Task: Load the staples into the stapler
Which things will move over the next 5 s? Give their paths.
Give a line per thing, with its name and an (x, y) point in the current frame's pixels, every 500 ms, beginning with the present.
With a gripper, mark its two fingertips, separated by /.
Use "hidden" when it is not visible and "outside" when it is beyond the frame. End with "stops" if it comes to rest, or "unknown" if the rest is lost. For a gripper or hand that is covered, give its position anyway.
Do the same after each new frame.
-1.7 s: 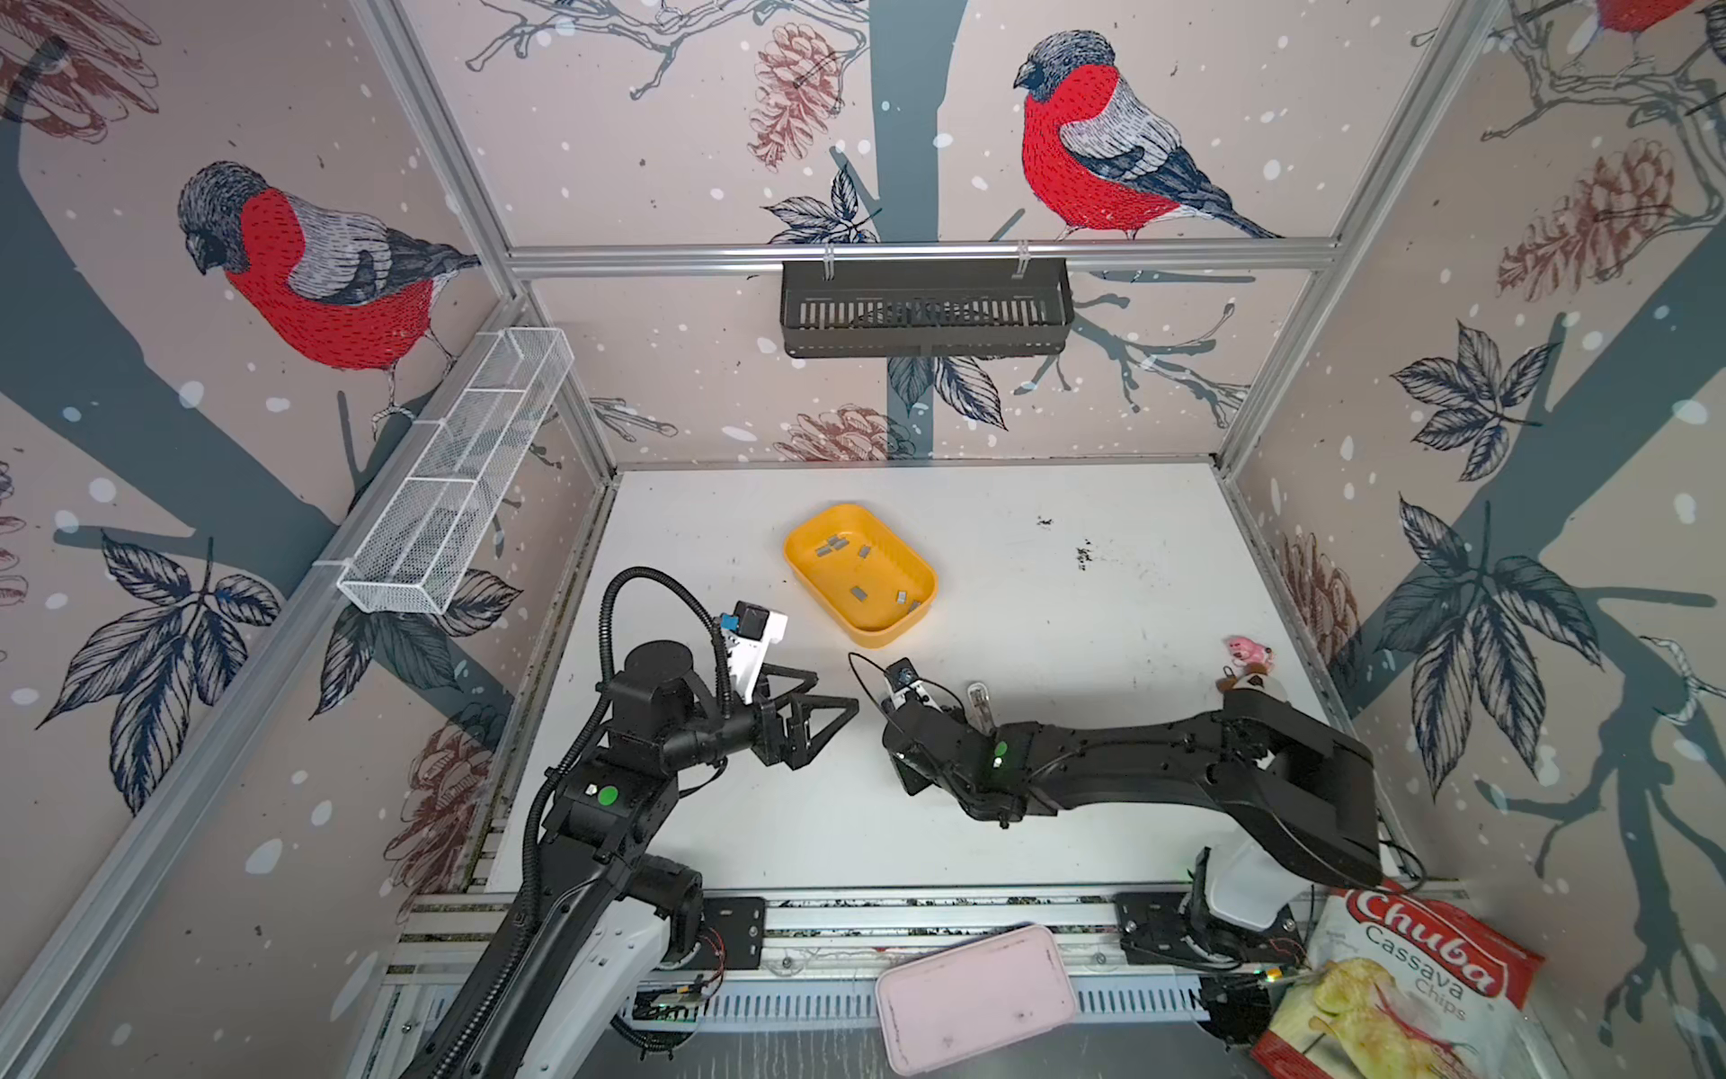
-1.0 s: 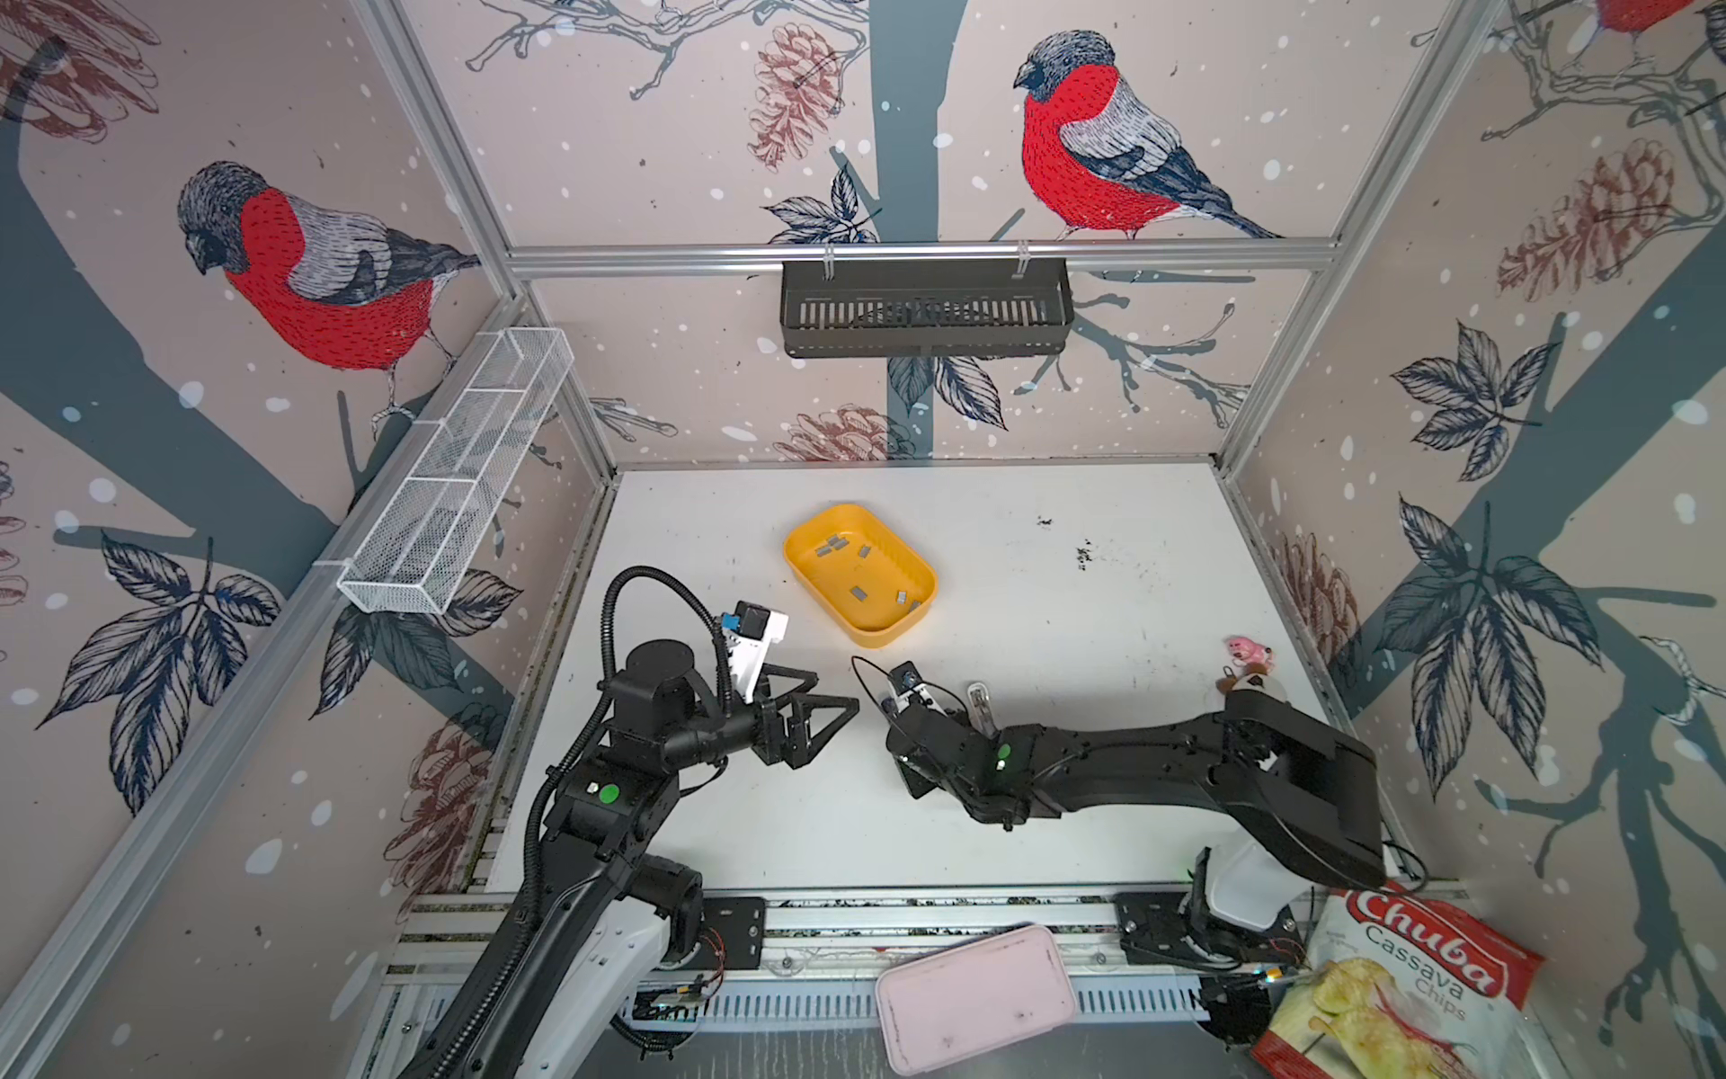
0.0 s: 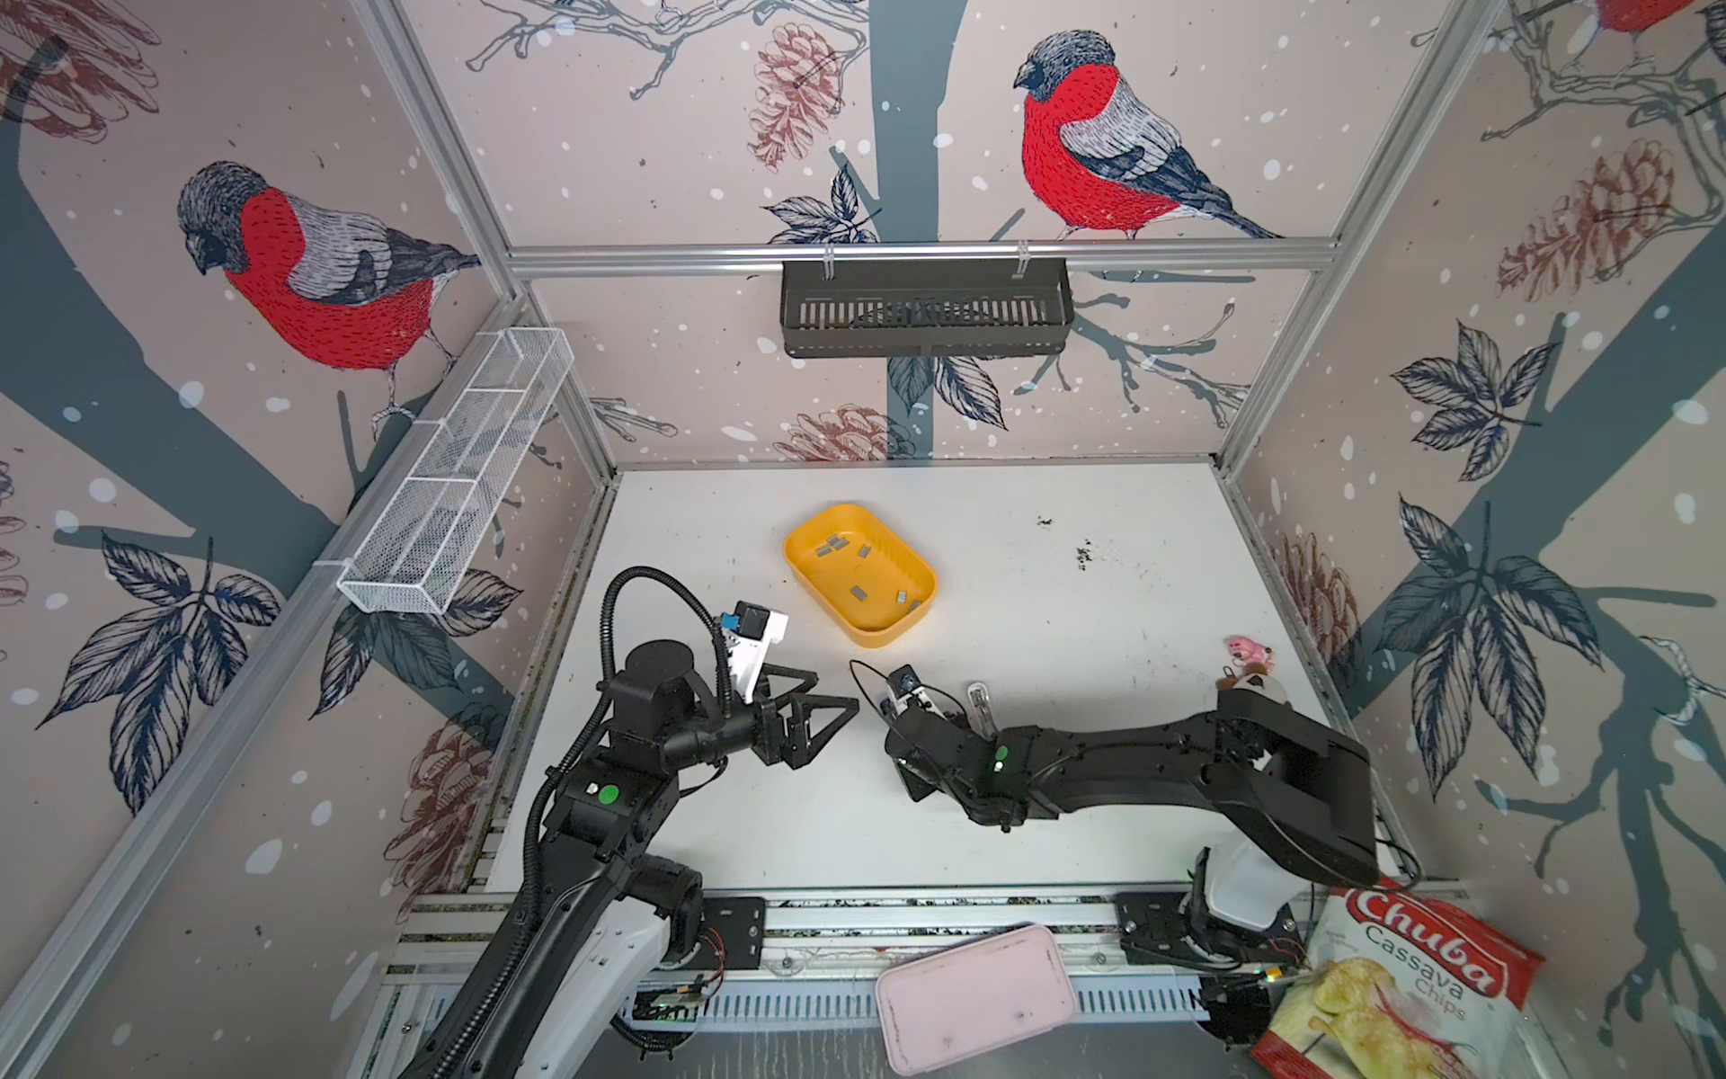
robot's left gripper: (817, 677)/(856, 704) (818, 678)/(856, 704) (818, 678)/(857, 704) (818, 678)/(857, 704) (817, 675)/(855, 705) (794, 636)/(848, 645) (809, 562)/(860, 571) (824, 551)/(849, 557) stops
robot's right gripper: (904, 736)/(910, 732) (904, 738)/(910, 734) (901, 739)/(912, 733) (899, 733)/(911, 727) (904, 720)/(917, 713) (962, 652)/(978, 648) (1004, 625)/(1025, 620) (1005, 638)/(1044, 626) (999, 649)/(1054, 627) stops

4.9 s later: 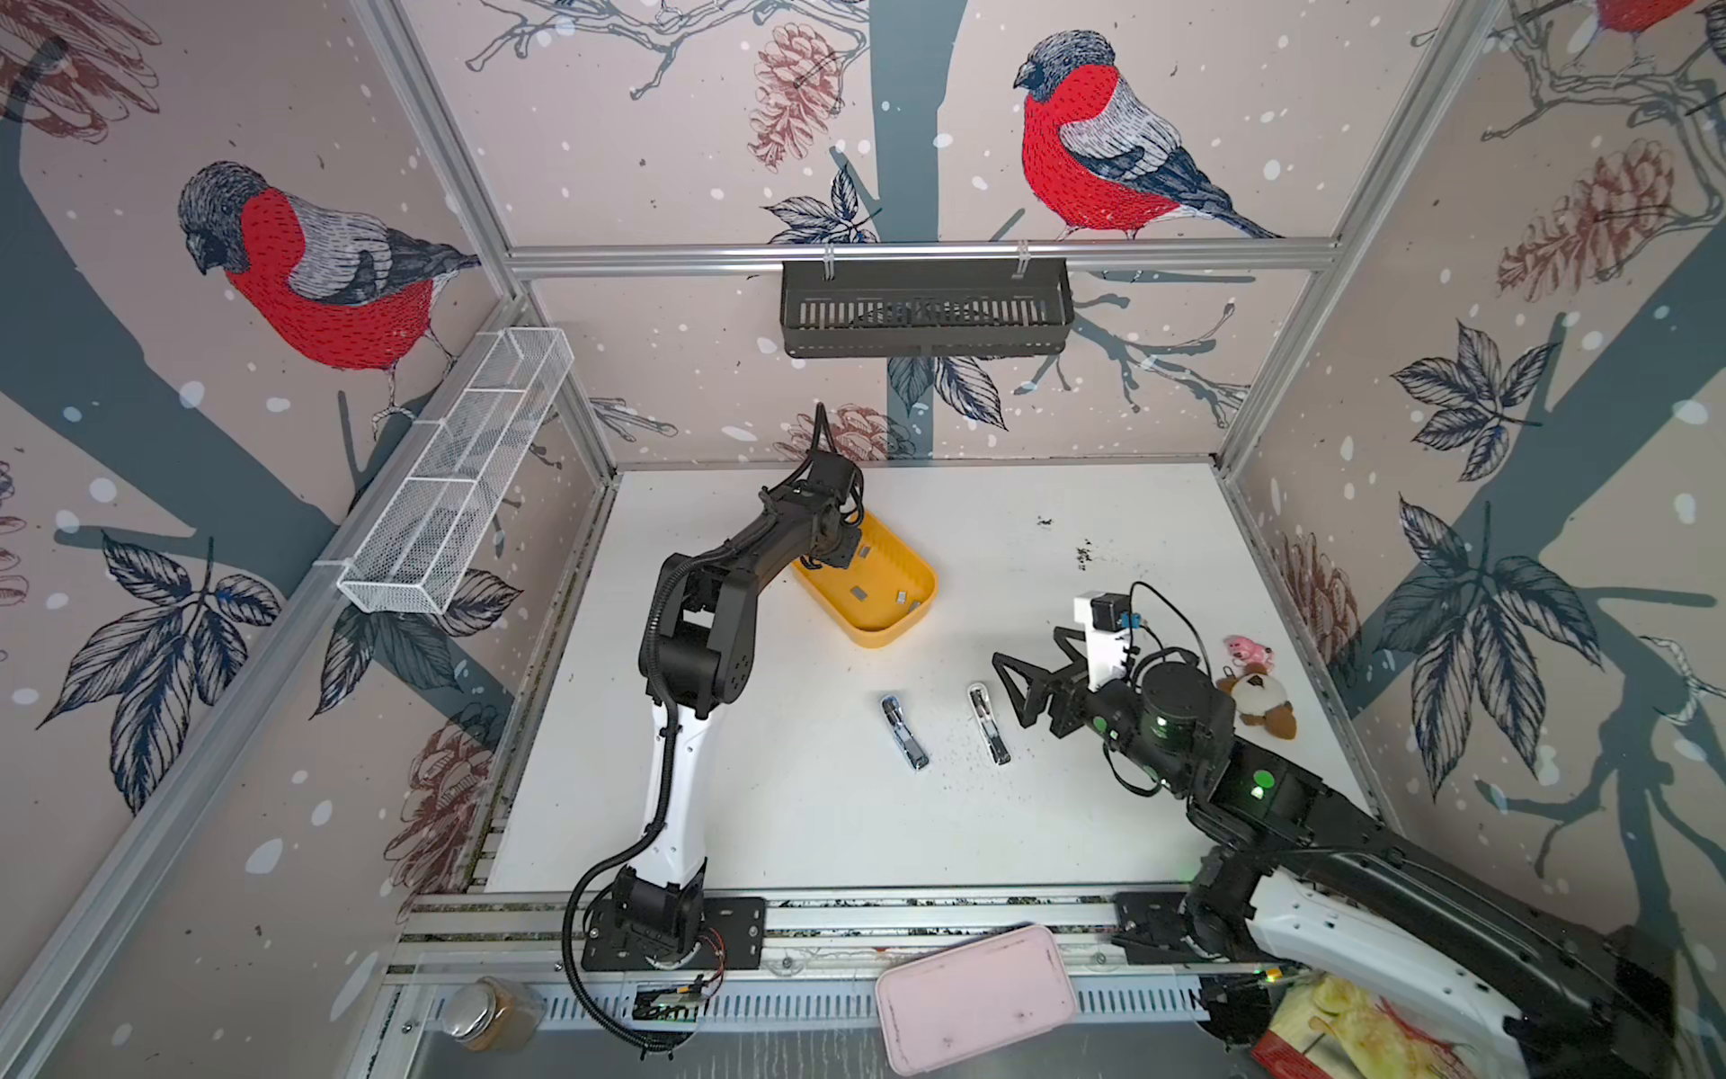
robot's left gripper: (824, 544)/(840, 550) (824, 551)/(839, 557) (818, 549)/(835, 557) (819, 548)/(837, 556) (826, 552)/(840, 558) (836, 560)/(850, 565) (859, 551)/(872, 554) (822, 550)/(835, 553) (818, 558)/(831, 560) (823, 562)/(832, 564) (828, 572)/(831, 573)

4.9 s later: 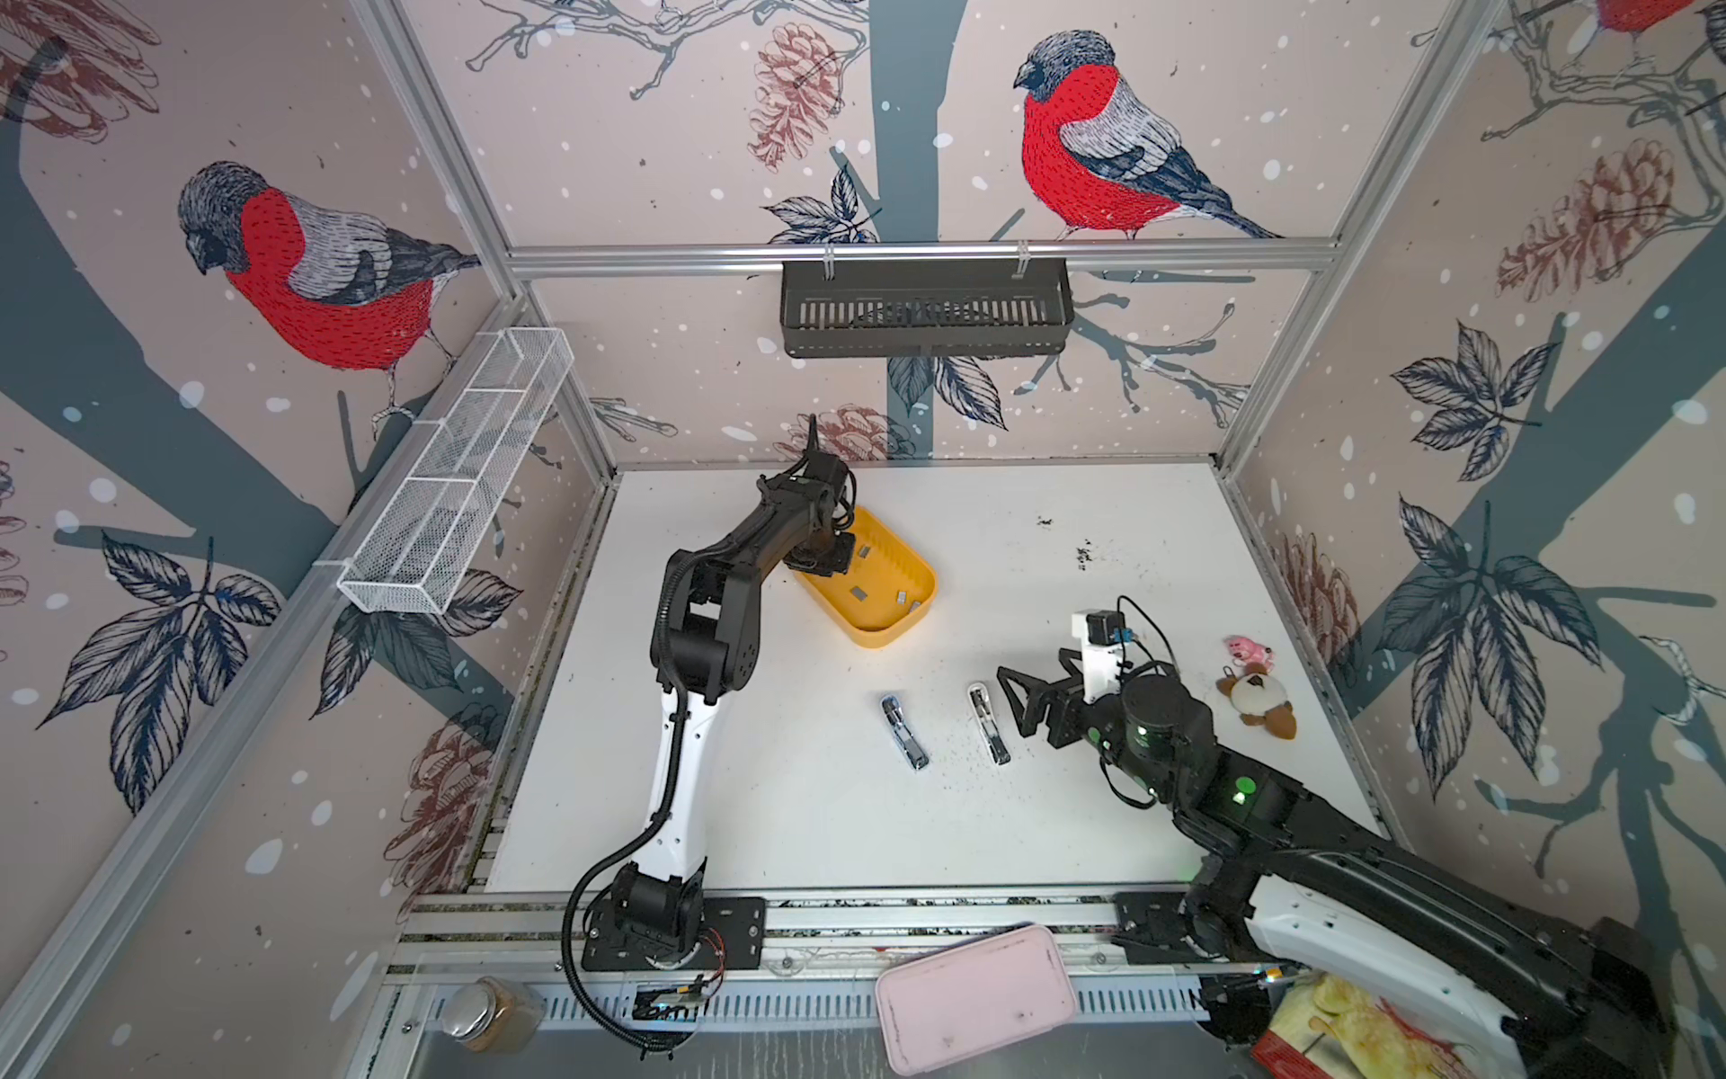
robot's left gripper: (827, 571)/(831, 572) (828, 568)/(834, 569) (832, 558)/(837, 560) (834, 559)/(837, 559) (852, 573)/(853, 573) (866, 564)/(868, 564) (861, 600)/(862, 599) (880, 659)/(881, 660) (901, 681)/(902, 681) (857, 713)/(859, 713) (830, 756)/(832, 756)
robot's right gripper: (1003, 670)/(1057, 654) (1003, 670)/(1057, 654) (1005, 670)/(1059, 655) (1005, 669)/(1059, 655) (1006, 669)/(1060, 656) (1009, 669)/(1063, 656) (1007, 669)/(1057, 657) (997, 681)/(1037, 670) (990, 688)/(1022, 678) stops

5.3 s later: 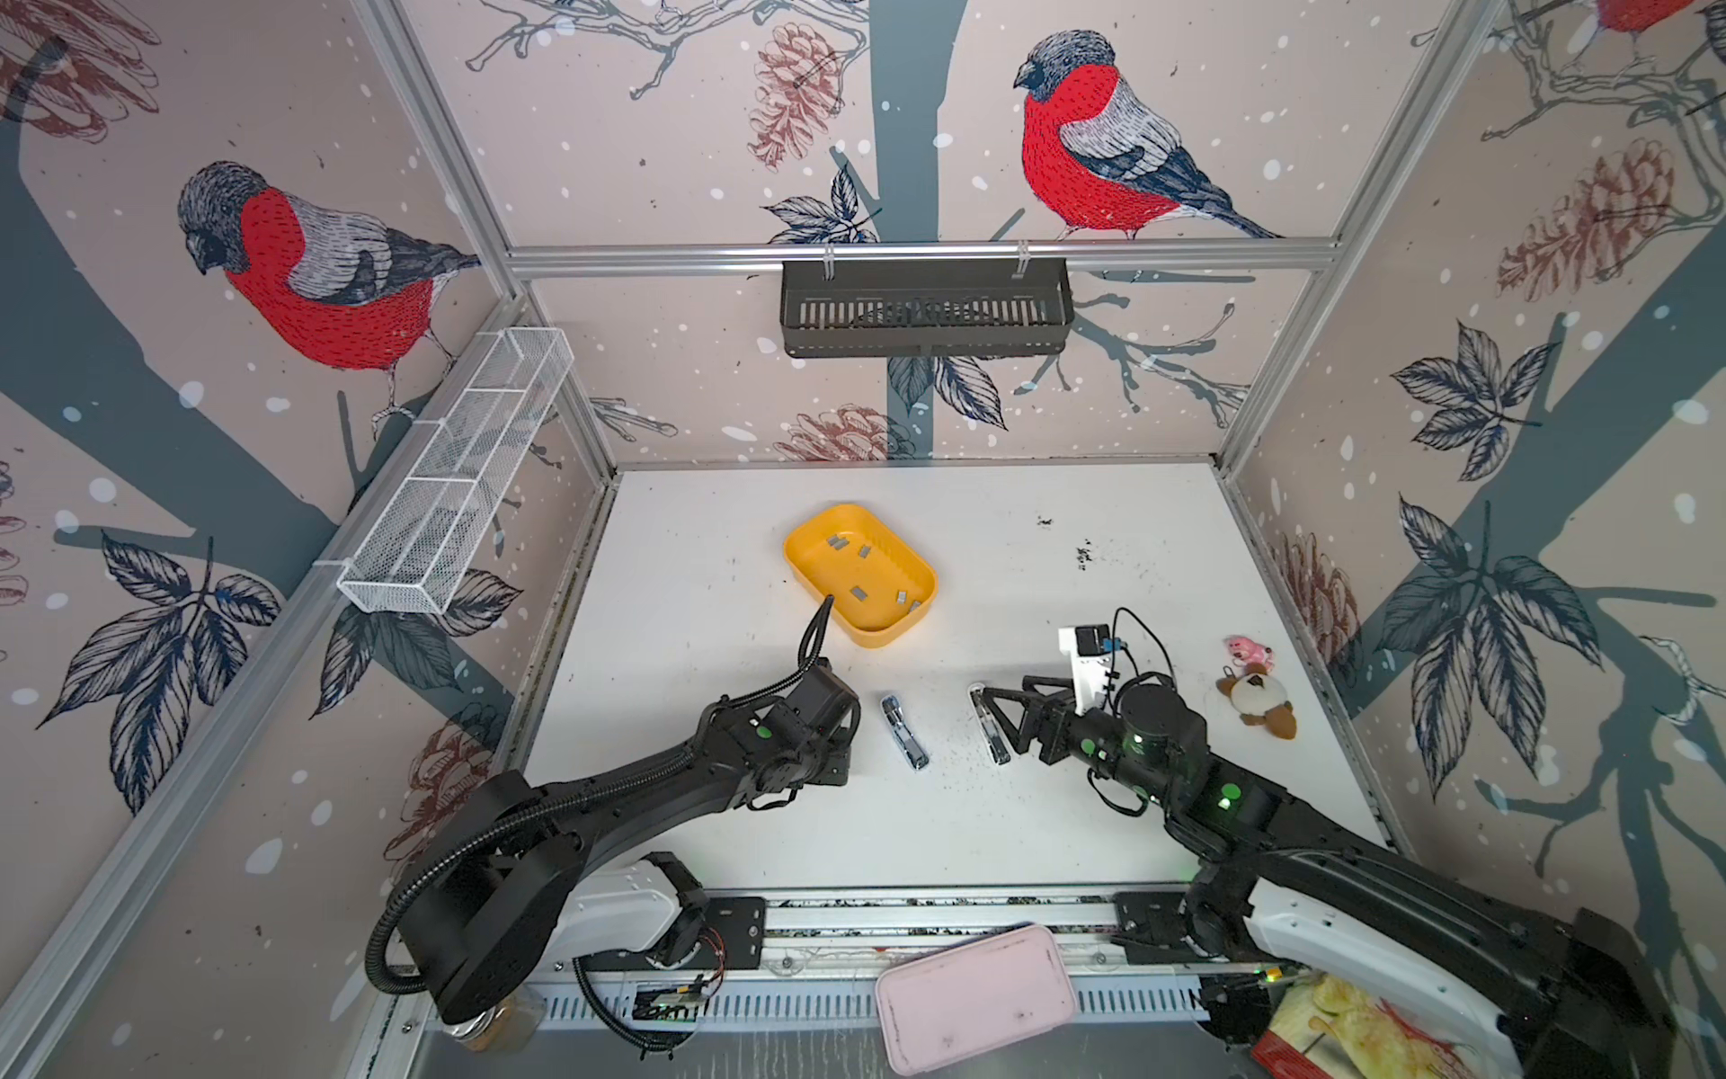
robot's left gripper: (828, 754)/(830, 754) (825, 756)/(835, 756) (822, 750)/(833, 751) (822, 761)/(834, 761) (824, 763)/(834, 763) (828, 763)/(832, 763) (832, 762)/(834, 762) (840, 755)/(842, 755) (878, 713)/(879, 713) (908, 678)/(909, 678) (914, 658)/(915, 658)
robot's right gripper: (987, 692)/(1021, 682) (987, 690)/(1022, 680) (981, 687)/(1017, 678) (980, 691)/(1015, 681) (979, 692)/(1014, 683) (978, 693)/(1014, 684) (978, 693)/(1014, 684) (980, 691)/(1015, 682) (980, 678)/(1015, 669) (979, 657)/(1004, 650) (983, 650)/(991, 643)

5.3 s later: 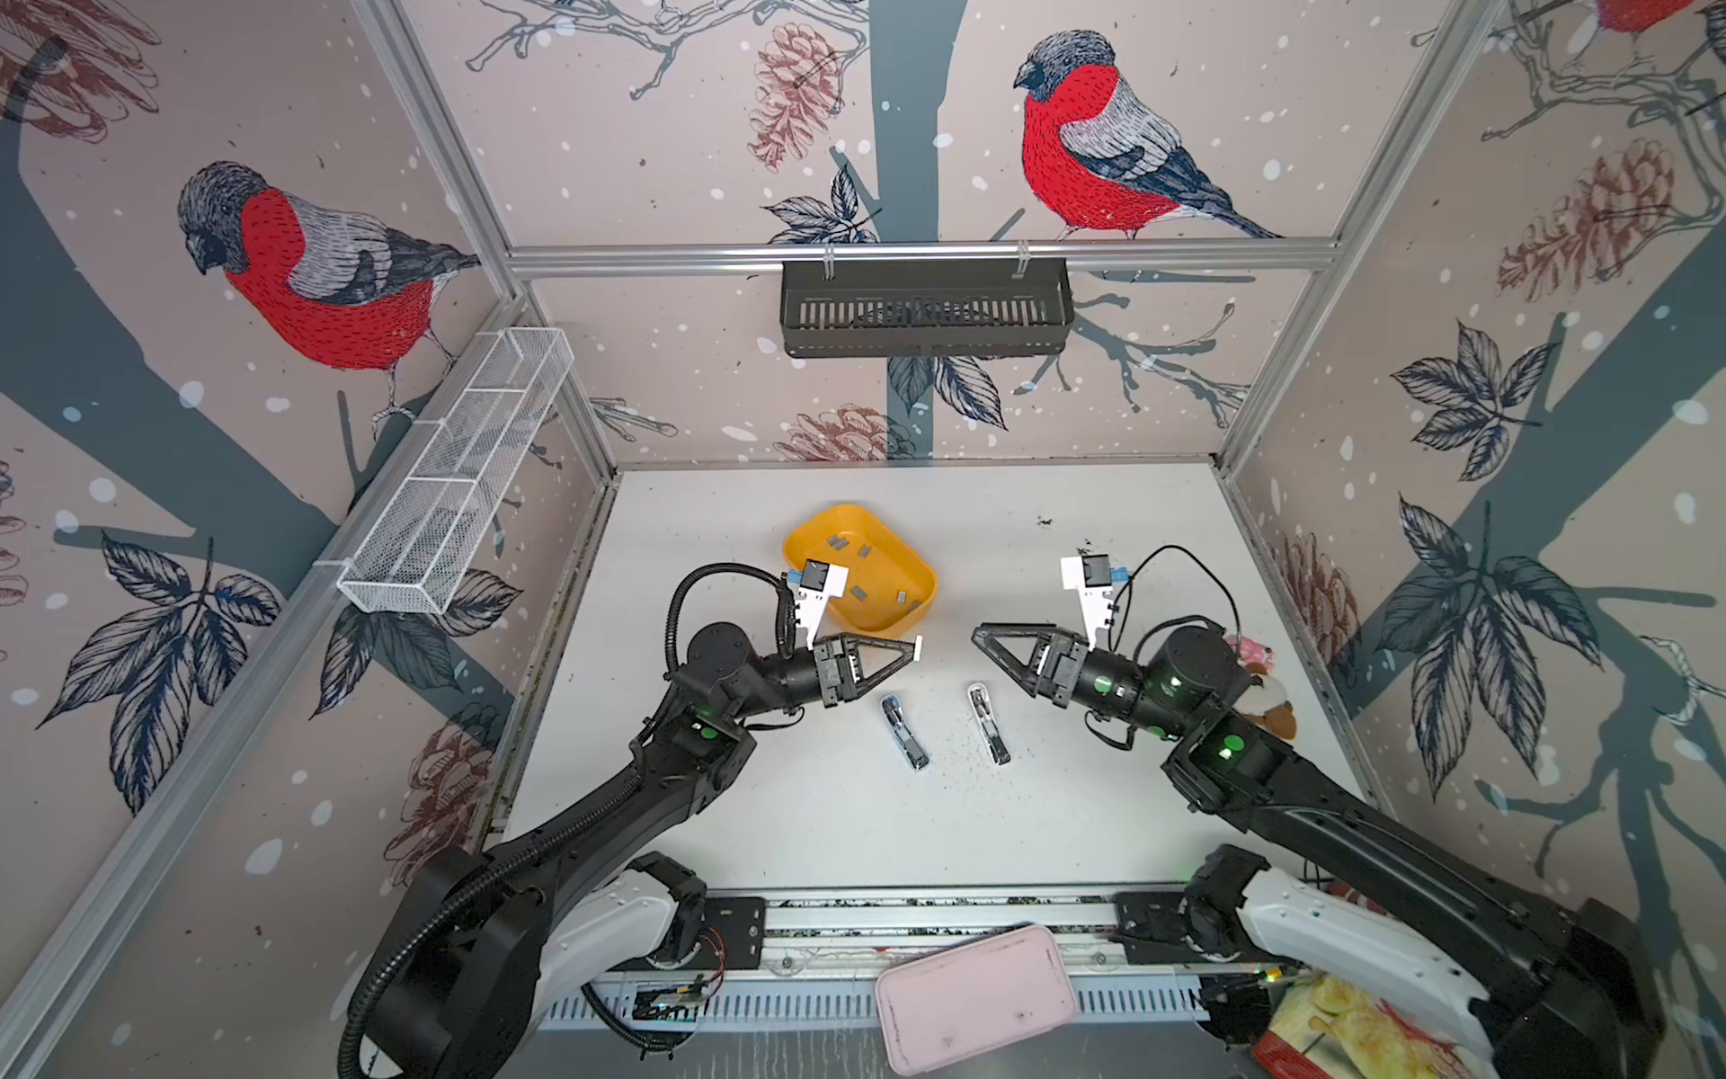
robot's left gripper: (915, 651)/(915, 651) (922, 652)/(922, 652) (930, 653)/(930, 653) (933, 653)/(933, 653) (934, 654)/(934, 654) (934, 654)/(934, 654) (934, 655)/(934, 655) (933, 657)/(933, 656) (923, 660)/(923, 660) (911, 655)/(914, 656) (856, 675)/(888, 705)
robot's right gripper: (979, 638)/(982, 633) (952, 632)/(955, 628) (943, 641)/(945, 638) (941, 640)/(943, 637) (939, 640)/(941, 638) (938, 642)/(939, 640) (937, 642)/(938, 641) (937, 643)/(938, 642) (941, 645)/(941, 644) (965, 645)/(967, 644) (993, 660)/(998, 659)

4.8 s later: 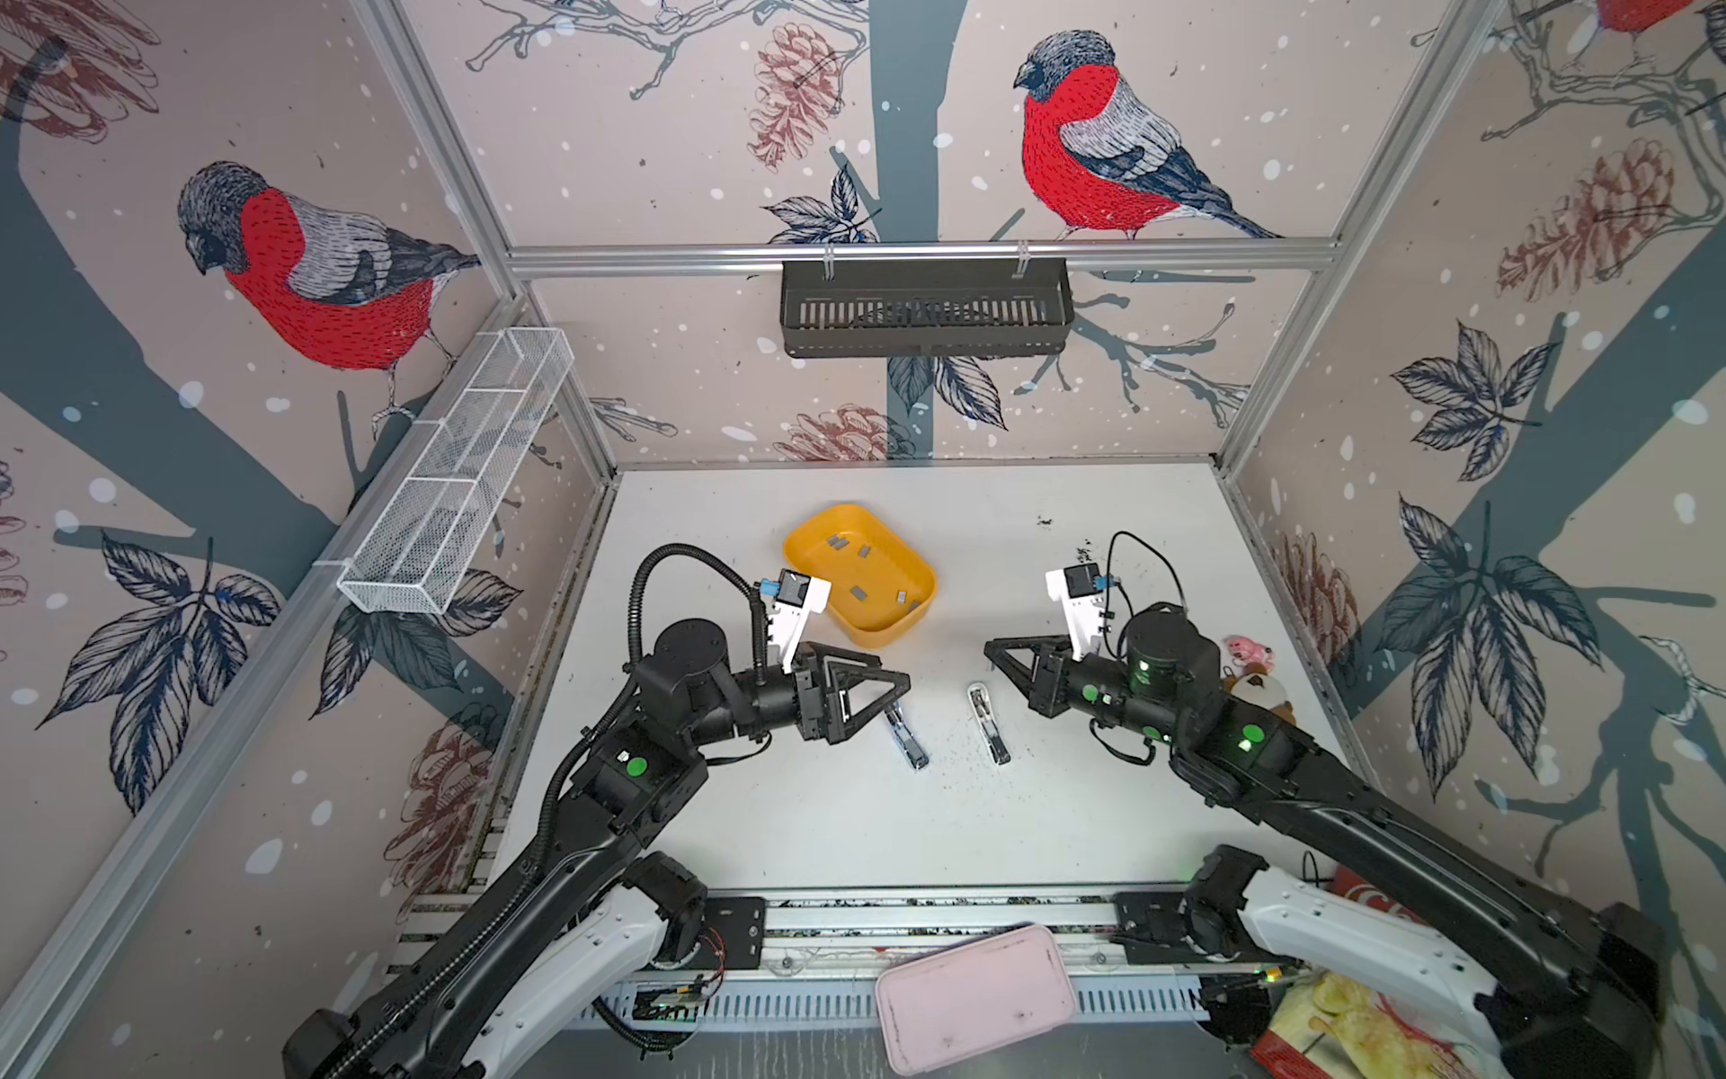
robot's left gripper: (880, 661)/(907, 680) (844, 686)/(880, 727) stops
robot's right gripper: (989, 649)/(992, 648) (987, 674)/(992, 672) (993, 695)/(998, 692) (988, 713)/(994, 710) stops

